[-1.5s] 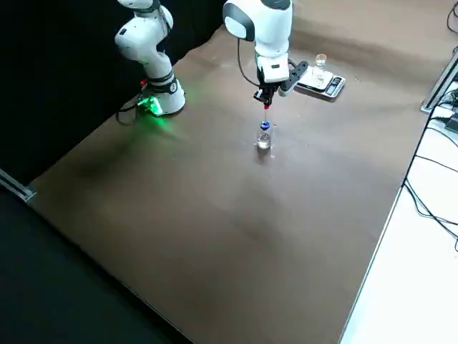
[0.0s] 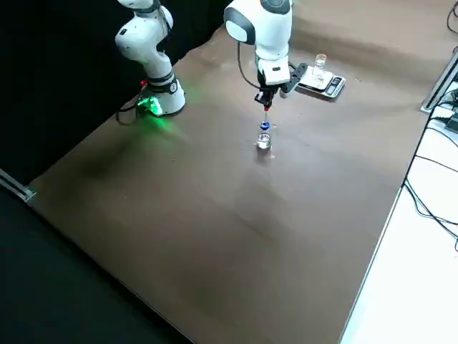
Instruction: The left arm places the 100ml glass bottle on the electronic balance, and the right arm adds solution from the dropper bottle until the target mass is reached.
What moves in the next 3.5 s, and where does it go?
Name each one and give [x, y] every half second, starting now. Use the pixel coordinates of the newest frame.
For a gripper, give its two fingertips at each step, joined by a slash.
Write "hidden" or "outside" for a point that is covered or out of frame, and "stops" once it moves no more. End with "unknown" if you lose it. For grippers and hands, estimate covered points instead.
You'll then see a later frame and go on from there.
glass dropper with red bulb: [266, 115] [266, 116] [266, 118] [265, 120] [265, 124] [265, 128] stops
robot's right gripper: [267, 105]/[268, 105] [267, 106]/[267, 106] [267, 107]/[267, 107] [265, 109]/[265, 109] [263, 113]/[268, 106] [269, 112]/[276, 102] [284, 92]/[292, 80] [279, 50]/[290, 36]

